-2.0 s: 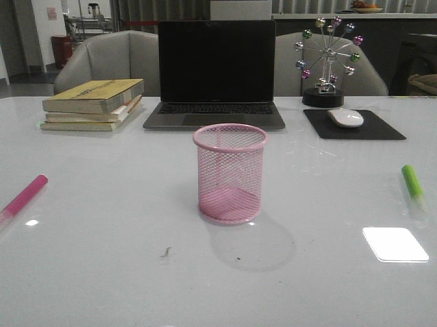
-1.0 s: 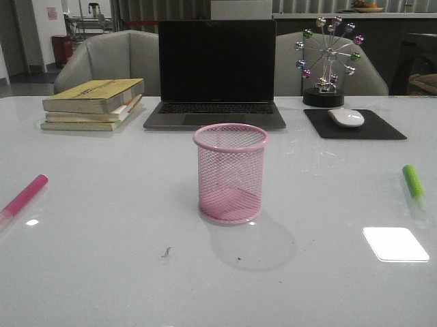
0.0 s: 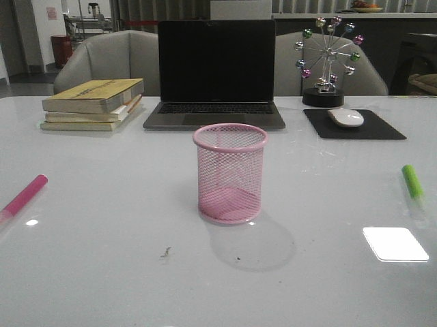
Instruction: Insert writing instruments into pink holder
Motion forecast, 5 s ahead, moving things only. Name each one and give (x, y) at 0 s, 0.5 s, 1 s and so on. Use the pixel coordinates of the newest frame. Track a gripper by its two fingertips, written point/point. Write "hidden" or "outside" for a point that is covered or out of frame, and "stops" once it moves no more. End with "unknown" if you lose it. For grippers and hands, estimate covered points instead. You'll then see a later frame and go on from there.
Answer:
green highlighter pen: (414, 190) (415, 190) (416, 190) (416, 190) (408, 173) (347, 89) (256, 51) (246, 89) (236, 127) (227, 159) (227, 159)
robot's left gripper: outside outside outside outside outside outside outside outside outside outside outside/(3, 139)
robot's right gripper: outside outside (411, 167)/outside (385, 186)/(424, 189) (393, 184)/(413, 186) (335, 54)/(355, 55) (227, 16)/(247, 16) (206, 107)/(234, 101) (294, 27)/(334, 22) outside outside

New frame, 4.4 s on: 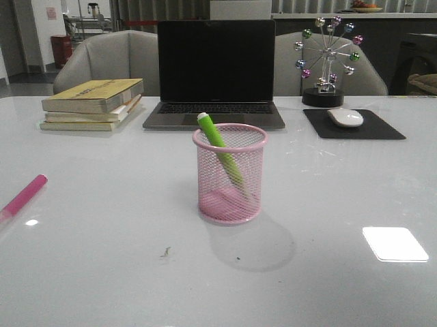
pink highlighter pen: (20, 201) (20, 201) (20, 201) (29, 188) (71, 129) (114, 71) (156, 101) (199, 131) (242, 161) stops
robot's left gripper: outside outside (2, 171)/(37, 173) (21, 187)/(46, 189) (31, 172)/(45, 173) (132, 29)/(146, 30) (221, 22)/(237, 21) (224, 76)/(246, 77) (188, 35)/(218, 36) outside outside

